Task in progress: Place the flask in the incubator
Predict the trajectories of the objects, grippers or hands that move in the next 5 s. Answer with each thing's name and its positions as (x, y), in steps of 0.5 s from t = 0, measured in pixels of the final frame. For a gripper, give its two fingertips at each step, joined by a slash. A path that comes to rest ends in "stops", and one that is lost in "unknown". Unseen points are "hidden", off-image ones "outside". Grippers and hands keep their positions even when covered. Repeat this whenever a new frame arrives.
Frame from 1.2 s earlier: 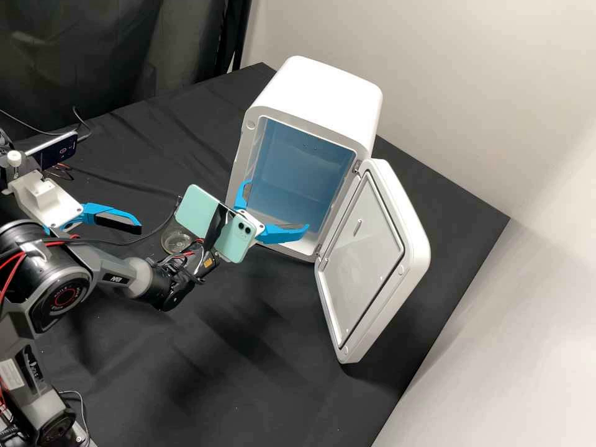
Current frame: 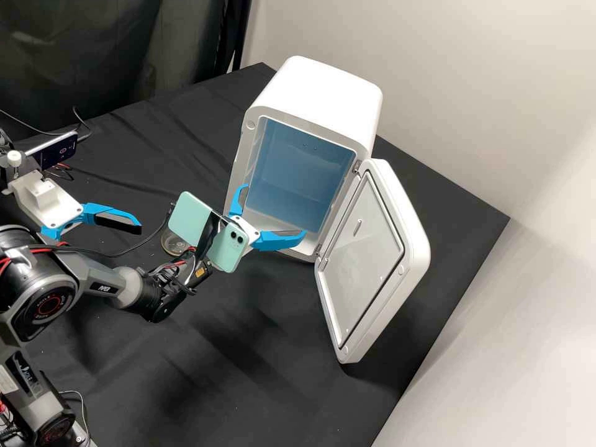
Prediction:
left gripper: (141, 231)/(71, 272) (141, 231)/(71, 272) (142, 231)/(71, 272) (142, 231)/(71, 272) (148, 227)/(77, 271) (160, 223)/(92, 271) (171, 202)/(113, 249) (169, 187)/(115, 233) (159, 198)/(100, 243) (155, 211)/(95, 255) (156, 207)/(104, 251)
right gripper: (248, 185)/(306, 231) (241, 188)/(300, 234) (214, 202)/(276, 244) (213, 202)/(274, 243) (212, 202)/(273, 243) (210, 202)/(272, 242) (206, 199)/(269, 239) (203, 198)/(267, 237) (201, 197)/(265, 236) (199, 196)/(263, 235) (195, 194)/(260, 231)

